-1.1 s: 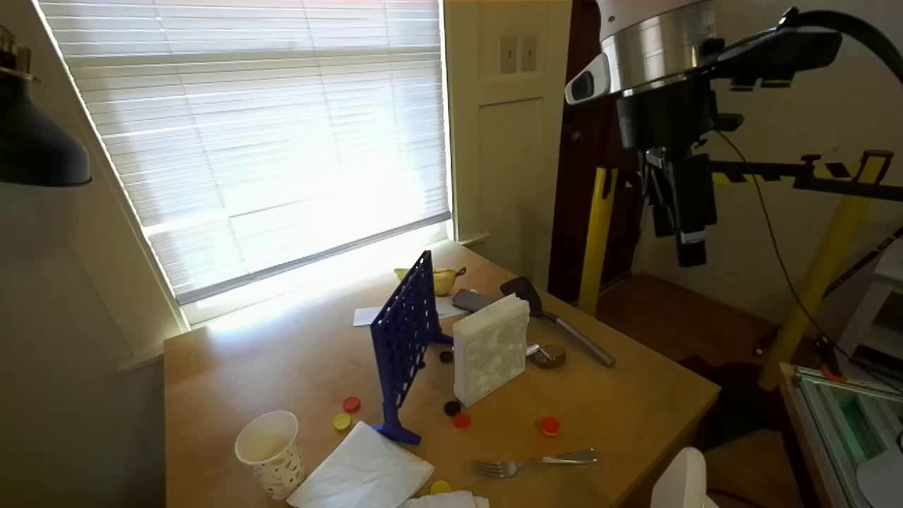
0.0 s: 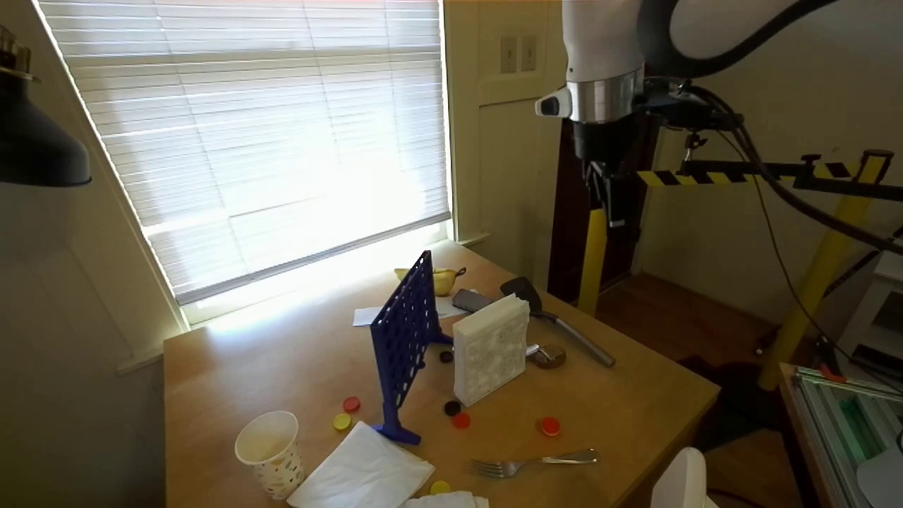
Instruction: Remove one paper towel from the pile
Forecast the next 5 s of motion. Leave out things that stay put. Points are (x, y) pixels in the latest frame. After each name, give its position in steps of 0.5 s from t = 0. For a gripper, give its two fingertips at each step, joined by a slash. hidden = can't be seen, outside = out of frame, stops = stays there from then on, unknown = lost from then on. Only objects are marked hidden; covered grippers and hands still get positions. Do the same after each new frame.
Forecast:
gripper: (598, 208)/(613, 236) (537, 221)/(552, 250) (530, 226)/(546, 255) (502, 251)/(529, 277) (496, 258)/(526, 281) (496, 273)/(522, 289) (490, 286)/(511, 298) (488, 294)/(502, 302) (490, 301)/(497, 305) (493, 306)/(493, 306) (487, 300)/(487, 300)

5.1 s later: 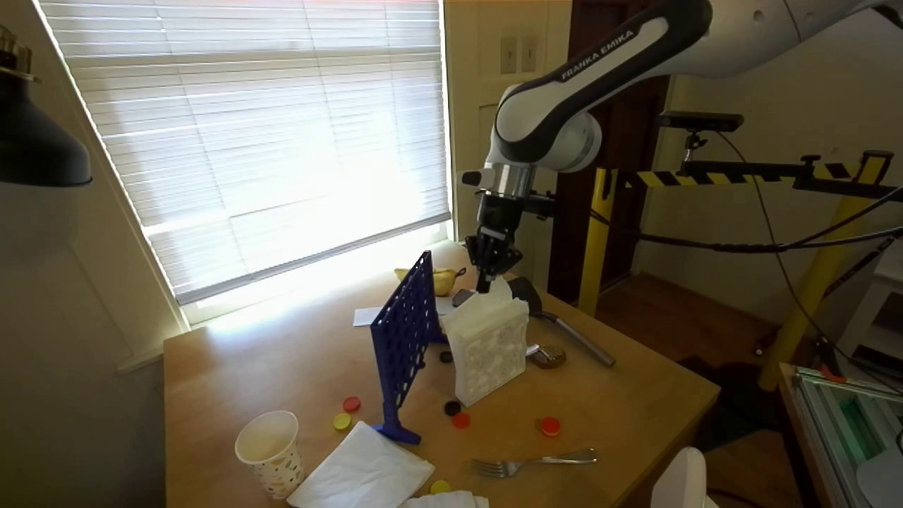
white paper towel: (483, 332) (477, 306) (474, 284) (494, 270) (531, 262) (567, 254) (550, 261) (521, 272) (491, 282) (489, 291) (487, 300)
gripper: (484, 292)/(484, 293) (475, 266)/(475, 266) (478, 241)/(478, 241) (507, 217)/(507, 217) (544, 222)/(545, 223) (578, 224)/(578, 224) (569, 223)/(569, 223) (514, 245)/(514, 245) (490, 266)/(490, 267) (484, 294)/(484, 294) (495, 276)/(494, 287)

